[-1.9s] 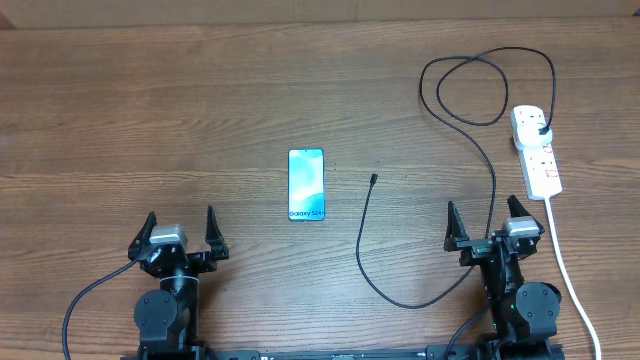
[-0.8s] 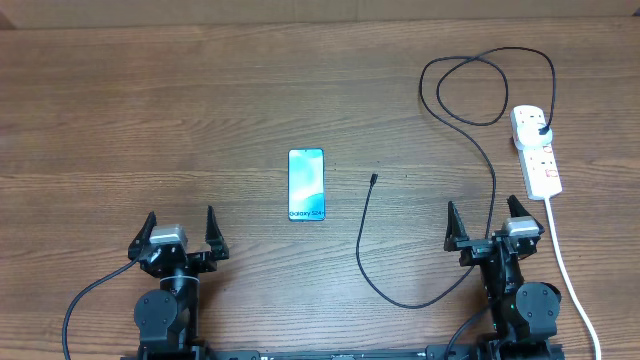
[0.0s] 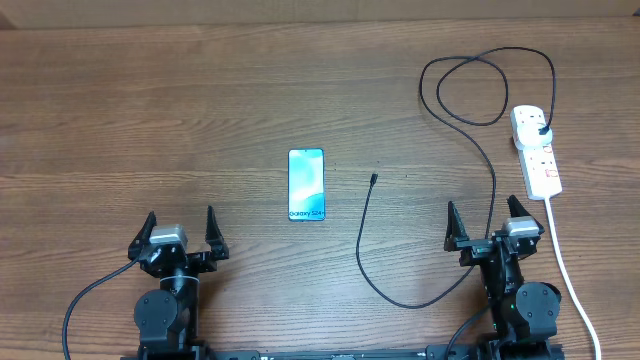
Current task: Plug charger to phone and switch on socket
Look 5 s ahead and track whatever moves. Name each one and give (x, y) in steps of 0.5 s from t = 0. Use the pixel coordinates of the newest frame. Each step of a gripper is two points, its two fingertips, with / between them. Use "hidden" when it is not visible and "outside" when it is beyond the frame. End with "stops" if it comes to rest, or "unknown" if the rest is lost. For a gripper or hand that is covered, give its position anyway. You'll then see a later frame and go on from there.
robot's left gripper: (153, 214)/(208, 208) (153, 214)/(208, 208) (154, 212)/(209, 207) (170, 197)/(224, 218) (167, 172)/(224, 183) (243, 112)/(281, 139) (258, 127)/(311, 133) (286, 138)/(338, 140) (291, 153)/(345, 149) (284, 169)/(333, 166) (291, 167)/(336, 165)

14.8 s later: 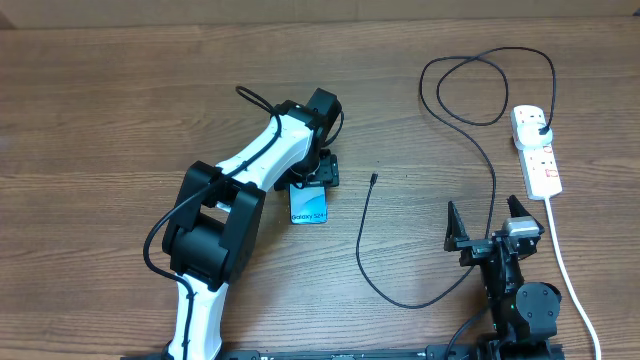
robot's left gripper: (288, 186)/(323, 182) (288, 190)/(324, 186) (289, 193)/(325, 189) (299, 196)/(334, 192) (296, 194)/(334, 188) (276, 191)/(319, 185) (283, 185)/(327, 179) (286, 187)/(330, 183) (285, 188)/(329, 184) (285, 193)/(328, 189) (286, 193)/(328, 189)

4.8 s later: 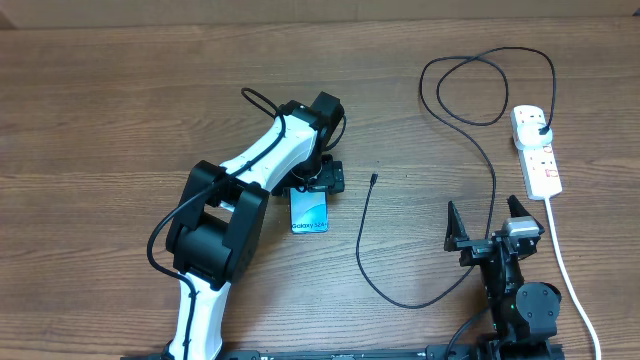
blue-screen Galaxy phone: (308, 197) (308, 197) (308, 197) (308, 197) (306, 188) (304, 174) (305, 170) (307, 176) (307, 174) (307, 170) (309, 167)
robot's left gripper: (286, 193)/(328, 189) (288, 193)/(326, 189) (289, 192)/(324, 189) (290, 192)/(324, 189) (291, 196)/(324, 192) (286, 169)/(318, 167) (286, 166)/(319, 161) (291, 170)/(323, 165) (290, 160)/(323, 156) (285, 166)/(325, 161) (288, 167)/(323, 163)

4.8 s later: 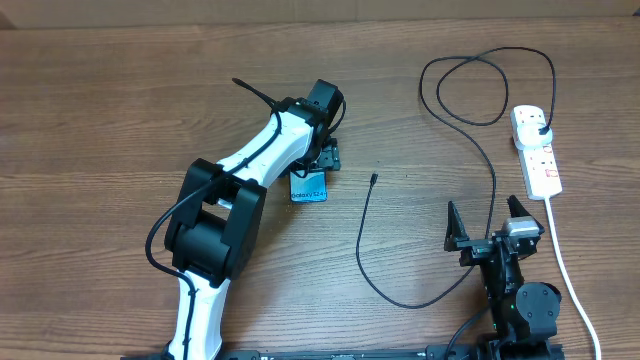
blue-screen Galaxy phone: (307, 167) (312, 168) (321, 166) (339, 146) (327, 111) (320, 103) stops
robot's left gripper: (287, 167)/(323, 163) (289, 172)/(322, 168) (305, 167)/(338, 161) (333, 152)/(356, 131) (321, 121)/(327, 89) (319, 118)/(323, 82) stops
robot's right gripper: (454, 204)/(509, 198) (454, 204)/(509, 198) (454, 204)/(509, 198) (454, 204)/(509, 198) (454, 204)/(509, 198) (454, 204)/(509, 198) (454, 204)/(509, 198) (454, 204)/(509, 198) (454, 204)/(509, 198) (454, 204)/(509, 198) (437, 210)/(481, 199)

